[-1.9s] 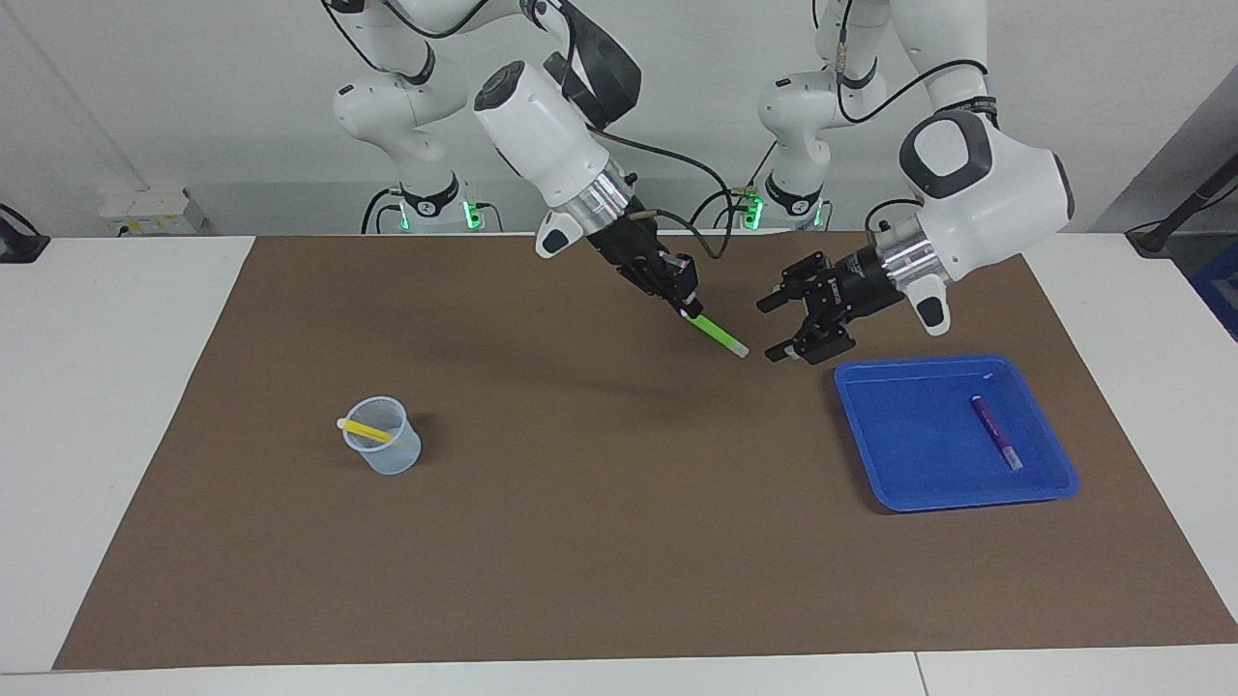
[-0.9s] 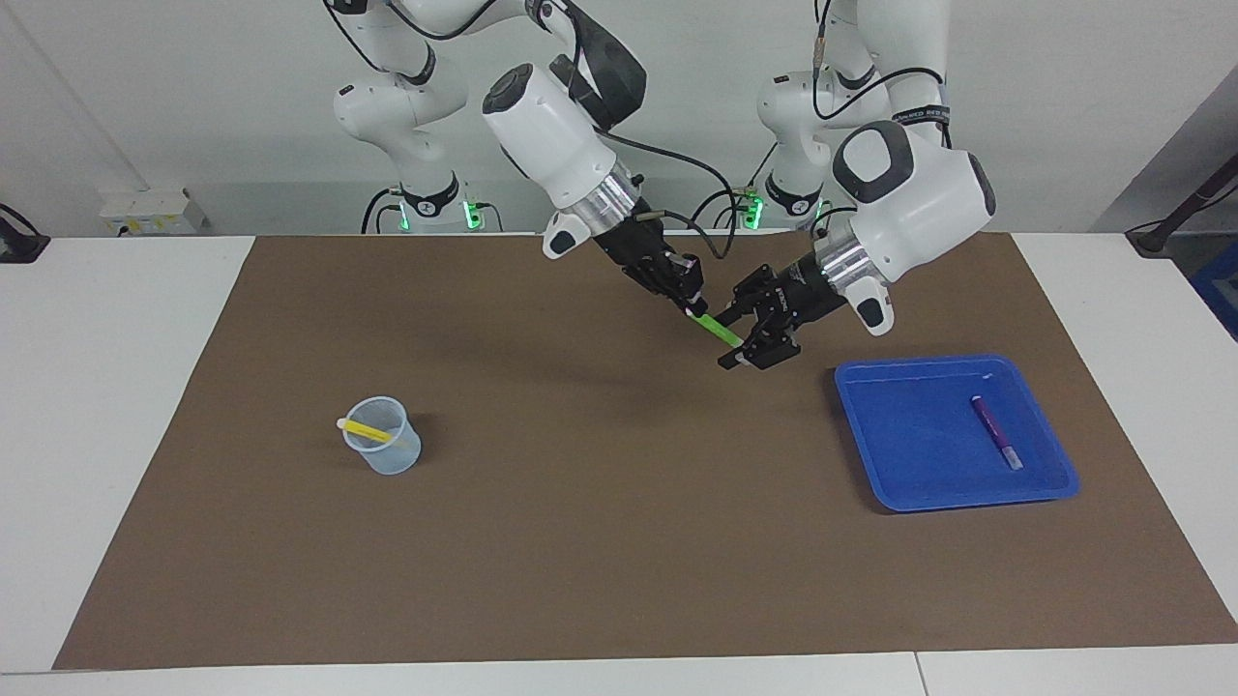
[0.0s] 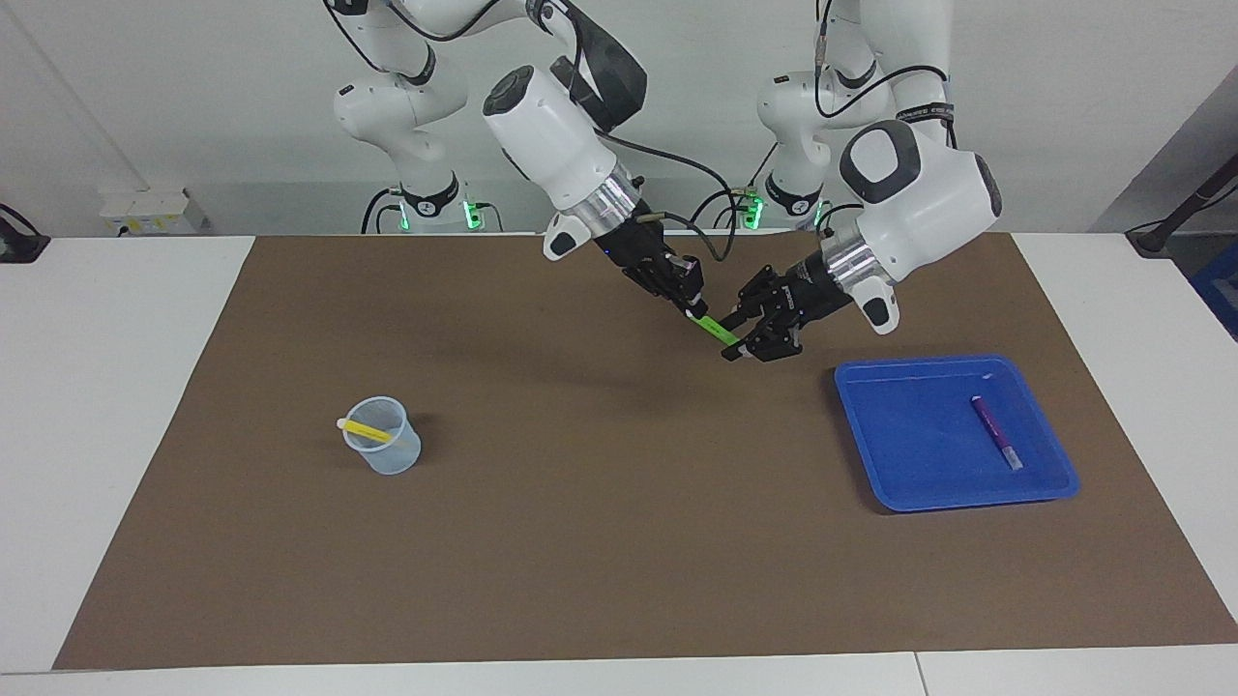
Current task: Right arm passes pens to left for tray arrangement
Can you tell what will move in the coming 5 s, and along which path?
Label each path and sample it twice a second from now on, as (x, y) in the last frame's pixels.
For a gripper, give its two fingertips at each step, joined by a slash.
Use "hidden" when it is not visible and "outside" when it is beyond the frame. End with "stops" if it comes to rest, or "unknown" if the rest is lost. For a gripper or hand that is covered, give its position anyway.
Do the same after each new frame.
green pen: (718, 333) (718, 334) (718, 334) (751, 333) (789, 334) (848, 345) (909, 367) (937, 395) (954, 423) stops
robot's left gripper: (729, 359)/(724, 332) (726, 351)/(723, 335) (727, 345)/(726, 337) (751, 344)/(751, 336) (788, 344)/(792, 339) (847, 353)/(855, 350) (917, 378)/(926, 377) (947, 418)/(956, 417) (960, 438)/(969, 437) (954, 438)/(963, 436) (948, 434)/(957, 433)
robot's right gripper: (694, 314)/(702, 315) (693, 314)/(702, 315) (696, 312)/(705, 313) (688, 311)/(711, 314) (632, 314)/(677, 319) (481, 312)/(534, 308) (373, 287)/(434, 283) (330, 278)/(393, 273) (314, 280)/(379, 274) stops

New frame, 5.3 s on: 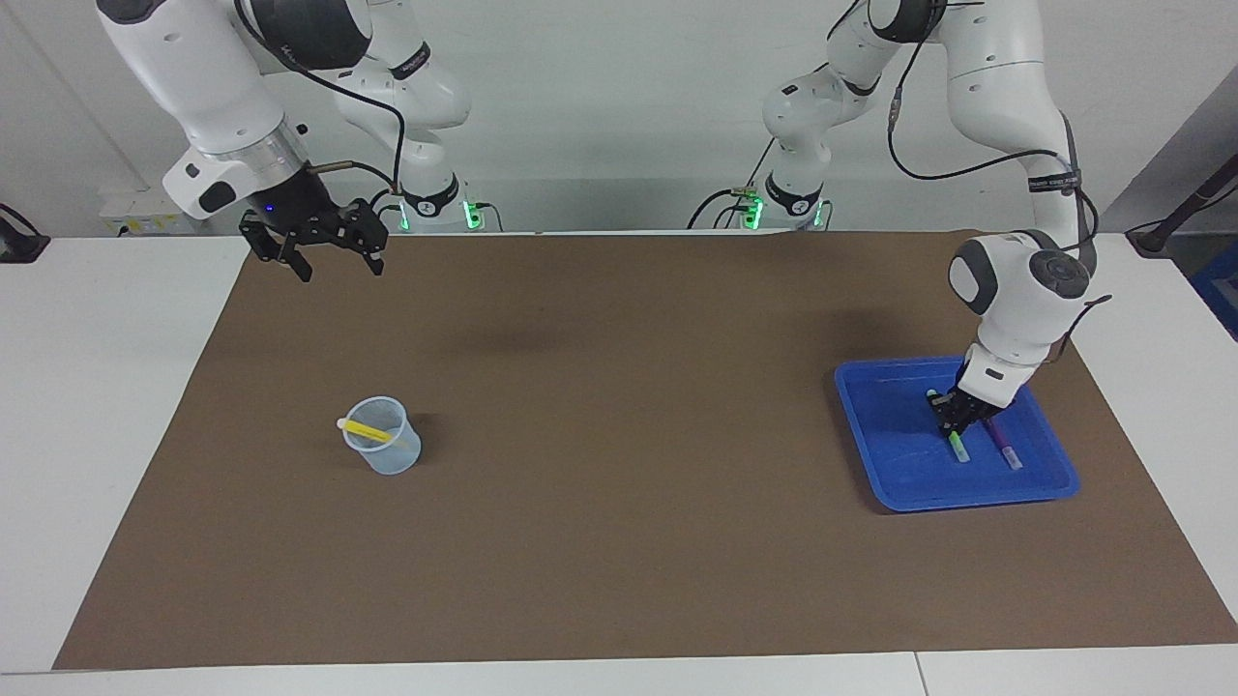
robot's left gripper: (947, 434)/(956, 433) (939, 434)/(964, 431) (942, 432)/(995, 426) (938, 406)/(992, 399) (896, 353)/(951, 341) (894, 326)/(953, 314) (893, 322)/(952, 311) (915, 316)/(972, 302) (911, 304)/(969, 291) stops
robot's right gripper: (311, 276)/(377, 270) (307, 281)/(375, 271) (286, 308)/(353, 294) (290, 362)/(347, 345) (311, 405)/(362, 391) (317, 420)/(365, 409) (327, 425)/(359, 418) (327, 423)/(354, 417) (333, 429)/(360, 423) (340, 432)/(363, 426) (344, 431)/(361, 427)

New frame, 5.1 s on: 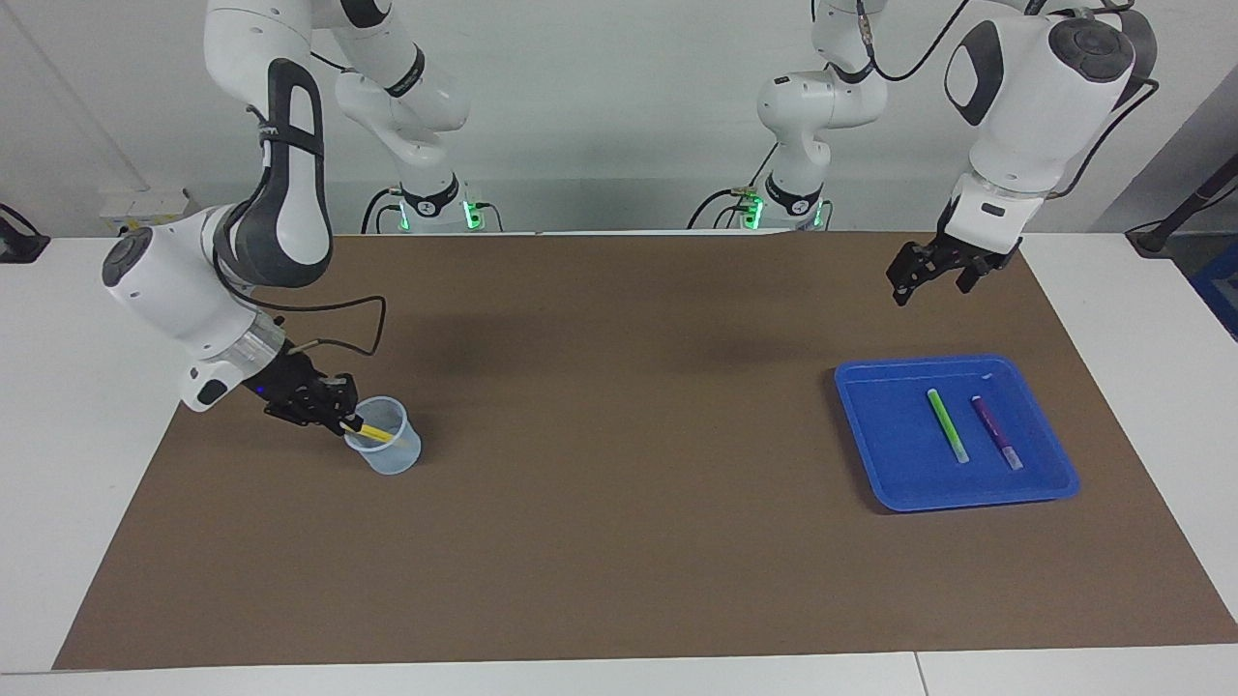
yellow pen: (371, 431) (381, 431) (394, 430) (394, 420) (377, 390) (360, 345) (404, 313) (530, 307) (687, 317) (729, 326) (738, 327)
robot's left gripper: (903, 301)/(962, 288) (903, 301)/(962, 288) (903, 301)/(962, 288) (901, 300)/(959, 288) (897, 298)/(956, 287) (885, 297)/(942, 288) (874, 295)/(930, 287) (867, 292)/(921, 285) (846, 294)/(897, 288) (812, 297)/(842, 282) (800, 300)/(813, 276)
robot's right gripper: (344, 431)/(361, 427) (352, 431)/(362, 429) (379, 431)/(390, 428) (370, 417)/(382, 414) (346, 384)/(358, 380) (329, 334)/(341, 331) (402, 292)/(414, 290) (549, 290)/(559, 289) (656, 297)/(663, 298) (697, 308)/(703, 310) (699, 308)/(706, 309)

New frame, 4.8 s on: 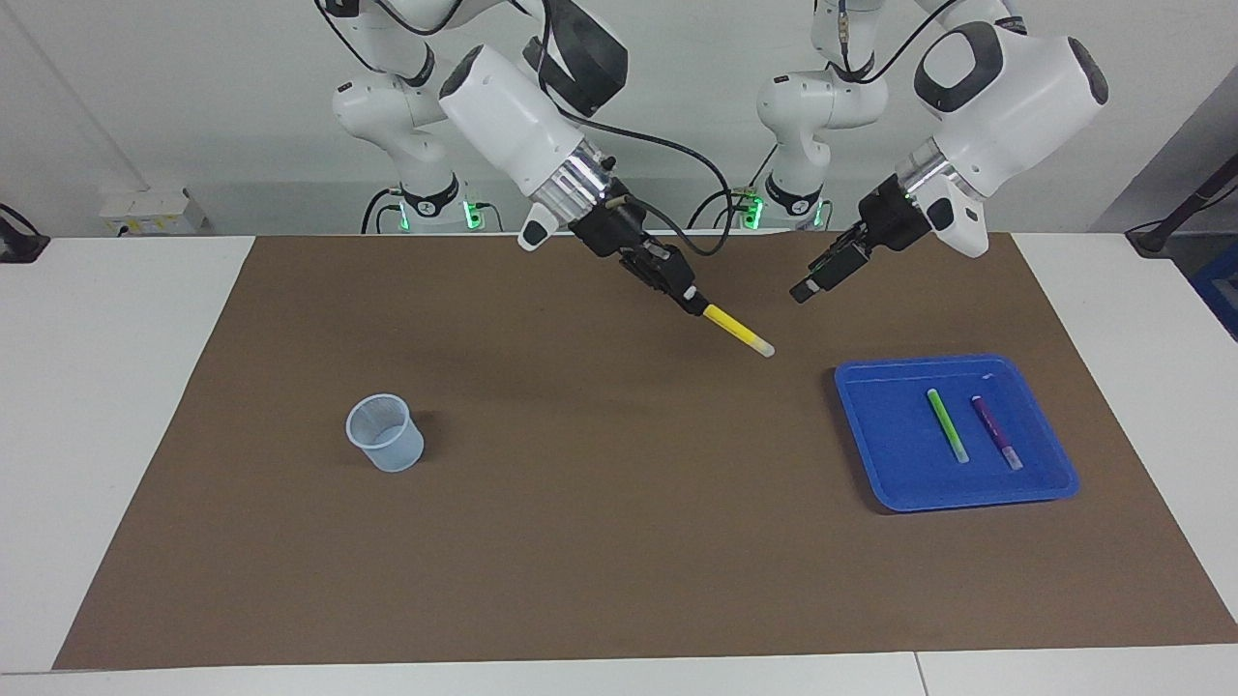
yellow pen: (735, 329) (743, 323) (762, 319) (762, 322) (761, 324) (761, 325) (763, 324) (770, 321) (795, 320) (845, 330) (895, 360)
robot's left gripper: (800, 297)/(815, 274) (788, 306)/(793, 279) (775, 328)/(762, 291) (779, 345)/(765, 309) (769, 348)/(758, 321) (760, 340)/(758, 333) (760, 339)/(757, 332) (770, 337)/(768, 330) (788, 334)/(791, 330) (835, 341)/(842, 339) (886, 368)/(896, 368)
robot's right gripper: (696, 309)/(703, 311) (713, 306)/(719, 307) (726, 304)/(733, 305) (725, 307)/(732, 309) (723, 309)/(730, 311) (723, 309)/(730, 311) (719, 310)/(730, 313) (657, 311)/(695, 321) (500, 314)/(553, 313) (339, 313)/(401, 311) (327, 304)/(392, 305)

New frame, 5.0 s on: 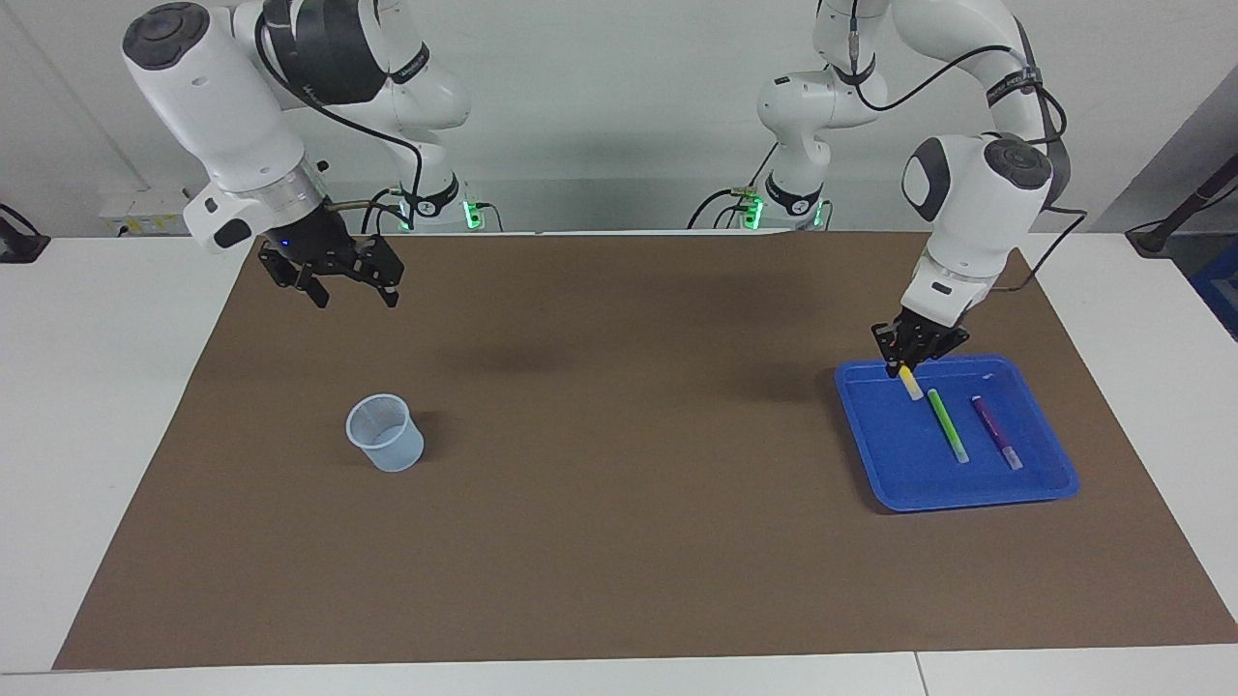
yellow pen: (900, 363) (917, 396) (915, 408) (907, 422) (903, 430) stops
robot's left gripper: (890, 372)/(901, 372) (913, 405)/(924, 404) (911, 419)/(921, 418) (901, 438)/(910, 437) (898, 441)/(908, 440) (897, 442)/(906, 441) (897, 442)/(906, 441) (894, 442)/(910, 441) (891, 442)/(917, 440) (901, 446)/(953, 440) (924, 447)/(979, 441)
robot's right gripper: (327, 303)/(392, 303) (320, 299)/(386, 298) (296, 300)/(365, 300) stops

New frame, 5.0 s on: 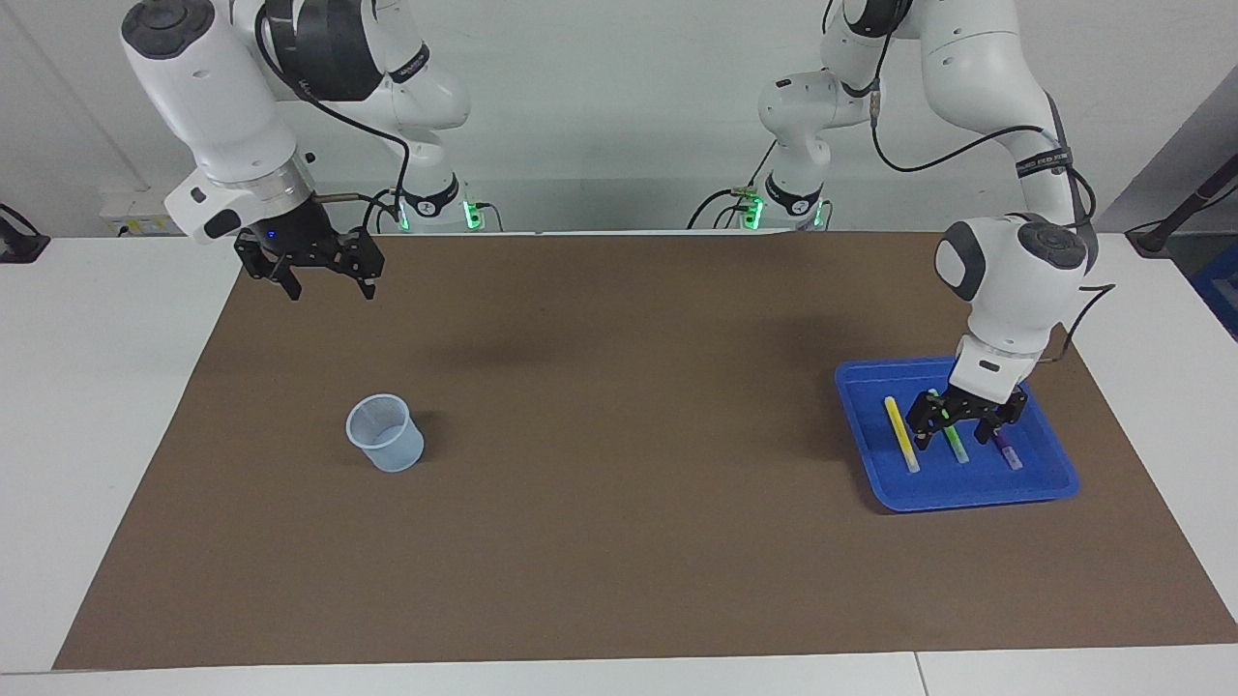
robot's left gripper: (924, 447)/(979, 441) (923, 445)/(979, 438) (928, 441)/(984, 434) (917, 395)/(975, 389) (911, 356)/(970, 350) (906, 294)/(967, 288) (912, 294)/(972, 287) (911, 292)/(972, 284) (919, 275)/(982, 268) (924, 264)/(988, 256) (925, 264)/(989, 256)

